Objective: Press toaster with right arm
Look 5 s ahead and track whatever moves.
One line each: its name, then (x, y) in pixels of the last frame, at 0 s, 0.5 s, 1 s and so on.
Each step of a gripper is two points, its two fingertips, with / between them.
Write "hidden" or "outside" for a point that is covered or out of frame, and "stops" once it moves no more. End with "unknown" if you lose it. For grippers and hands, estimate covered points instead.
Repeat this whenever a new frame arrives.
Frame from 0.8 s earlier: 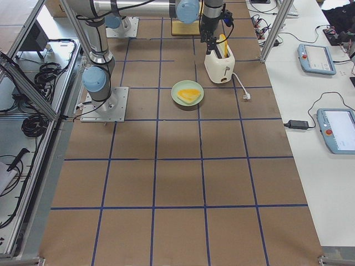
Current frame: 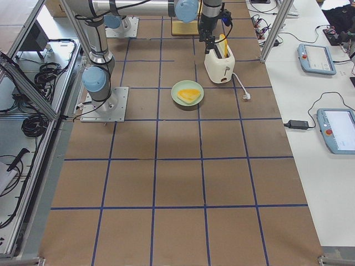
black robot gripper: (206, 54)/(207, 53) (203, 52)/(203, 51) (202, 52)/(203, 51) (209, 55)/(209, 53) (215, 57)/(216, 56) (220, 60)/(221, 59) (225, 63)/(226, 61) (228, 65)/(229, 64) (227, 68)/(228, 68) (227, 71)/(228, 71) (226, 74)/(228, 74)

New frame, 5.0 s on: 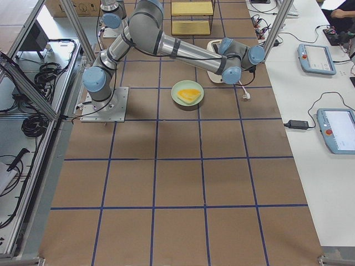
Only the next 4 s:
black robot gripper: (226, 74)/(228, 74) (229, 70)/(230, 69) (231, 65)/(232, 64) (237, 62)/(238, 61) (227, 60)/(228, 59) (209, 57)/(210, 56) (199, 56)/(200, 55) stops

